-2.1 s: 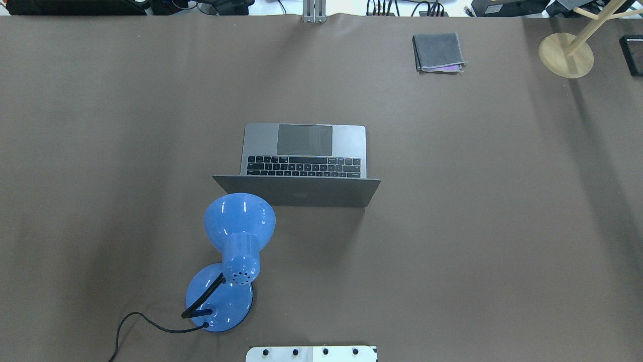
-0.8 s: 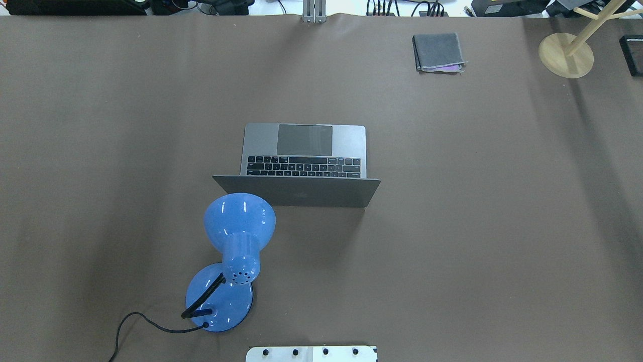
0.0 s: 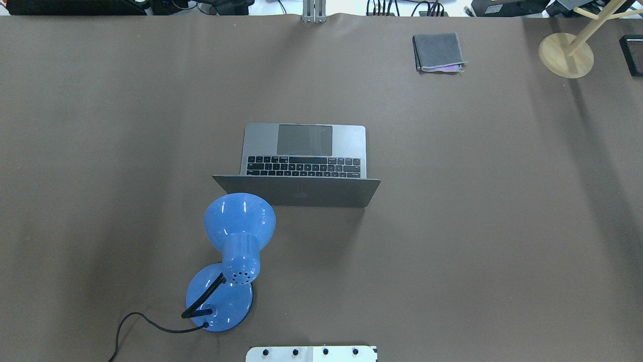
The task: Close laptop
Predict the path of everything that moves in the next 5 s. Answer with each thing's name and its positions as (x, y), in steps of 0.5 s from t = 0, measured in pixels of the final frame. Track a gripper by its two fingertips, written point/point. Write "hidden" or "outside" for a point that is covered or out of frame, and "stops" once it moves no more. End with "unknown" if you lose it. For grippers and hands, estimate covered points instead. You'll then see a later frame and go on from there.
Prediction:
robot's left gripper: outside outside outside outside (58, 112)/(90, 105) (119, 140)/(137, 136) (164, 173)/(164, 173) (181, 196)/(181, 196) (194, 209)/(194, 209) (209, 204)/(209, 204) (222, 204)/(222, 204)
robot's right gripper: outside outside outside (641, 99)/outside (564, 96)/(595, 99) (480, 127)/(506, 135) (439, 183)/(439, 183) (423, 219)/(423, 219) (411, 227)/(411, 227) (399, 222)/(399, 222) (383, 213)/(383, 213)

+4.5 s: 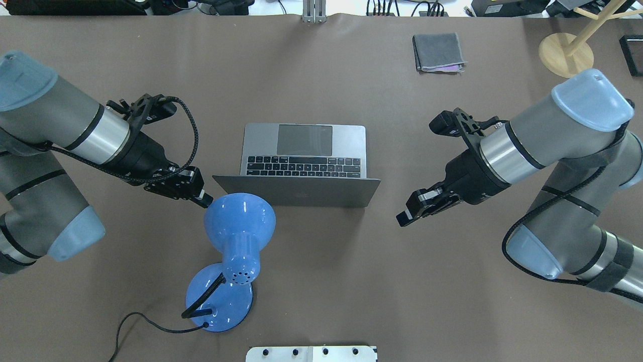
robot's left gripper: (210, 204)/(210, 204) (223, 205)/(223, 205) (232, 206)/(232, 206) (237, 203)/(237, 203) (245, 182)/(245, 182) (244, 145)/(244, 145) (245, 134)/(245, 134) (255, 121)/(255, 121) (256, 122)/(256, 122) (259, 128)/(259, 128) (263, 111)/(263, 111)
robot's right gripper: (399, 222)/(399, 222) (382, 212)/(382, 212) (376, 202)/(376, 202) (371, 185)/(371, 185) (362, 166)/(362, 166) (360, 137)/(360, 137) (346, 121)/(346, 121) (343, 118)/(343, 118) (338, 121)/(338, 121) (333, 124)/(333, 124) (332, 98)/(332, 98)

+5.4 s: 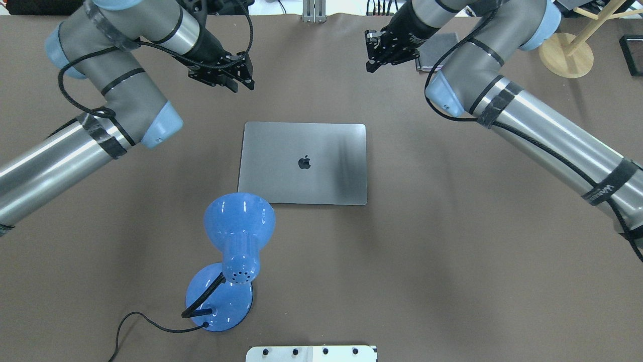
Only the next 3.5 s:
robot's left gripper: (236, 88)/(248, 86) (116, 43)/(150, 35) outside outside outside outside stops
robot's right gripper: (370, 69)/(371, 70) (452, 44)/(478, 49) (575, 60)/(616, 49) outside outside outside stops

